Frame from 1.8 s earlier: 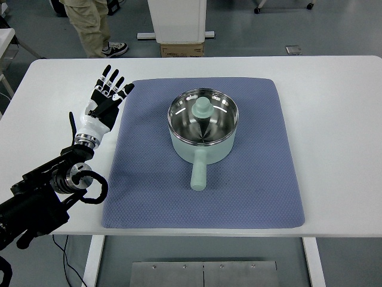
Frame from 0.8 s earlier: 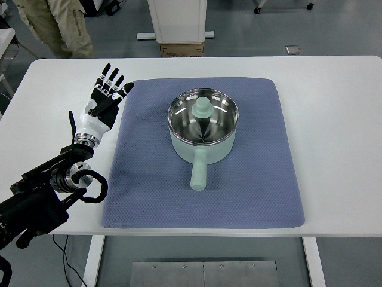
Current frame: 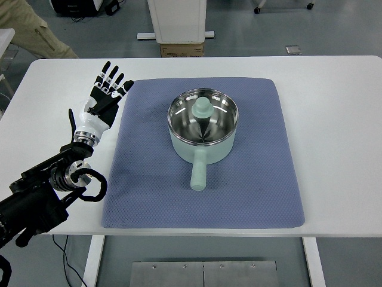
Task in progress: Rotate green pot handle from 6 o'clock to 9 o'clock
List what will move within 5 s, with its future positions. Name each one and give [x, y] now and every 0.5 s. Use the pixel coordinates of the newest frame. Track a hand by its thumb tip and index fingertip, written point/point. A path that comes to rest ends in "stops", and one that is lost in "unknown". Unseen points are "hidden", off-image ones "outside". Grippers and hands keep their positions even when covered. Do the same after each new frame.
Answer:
black and white robot hand: [132, 82]/[109, 62] [134, 83]/[111, 59] [143, 80]/[125, 39] [155, 91]/[145, 38] [164, 112]/[167, 51] [172, 136]/[190, 67] [180, 160]/[213, 83] [176, 183]/[226, 115] [174, 201]/[235, 148] [174, 212]/[242, 174] [173, 217]/[241, 191]

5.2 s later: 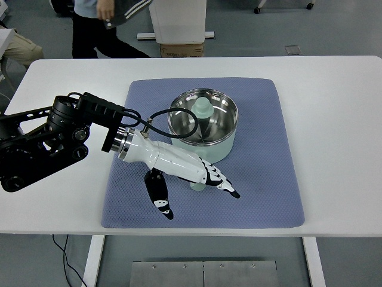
green pot with glass lid: [202, 130] [202, 130] [202, 130] [201, 130] [200, 130] [199, 129] [199, 129] [197, 129] [195, 128] stops
black and white robot hand: [171, 218]/[239, 197] [168, 219]/[234, 206] [162, 215]/[227, 206] [156, 211]/[219, 205] [150, 206]/[212, 203] [141, 195]/[202, 196] [135, 189]/[197, 193] [127, 186]/[186, 194] [118, 180]/[175, 190] [115, 174]/[172, 184] [110, 167]/[168, 177]

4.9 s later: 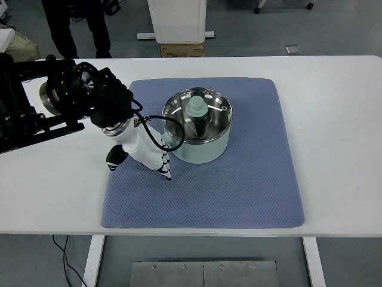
green pot with glass lid: [194, 127] [191, 125] [188, 123] stops
black and white robot hand: [112, 169]/[169, 179] [105, 161]/[162, 170] [97, 153]/[155, 160] [88, 145]/[144, 151] [103, 172]/[163, 177] [142, 189]/[207, 181] [183, 167]/[240, 125] [168, 91]/[182, 48] [149, 40]/[130, 0] [133, 52]/[110, 20] [119, 63]/[93, 37]

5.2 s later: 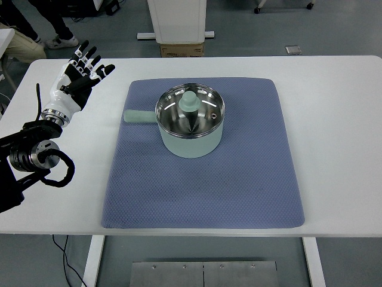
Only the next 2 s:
black and white robot hand: [113, 67]/[87, 42] [117, 69]/[91, 45] [120, 71]/[94, 48] [124, 74]/[98, 51] [132, 77]/[107, 54]

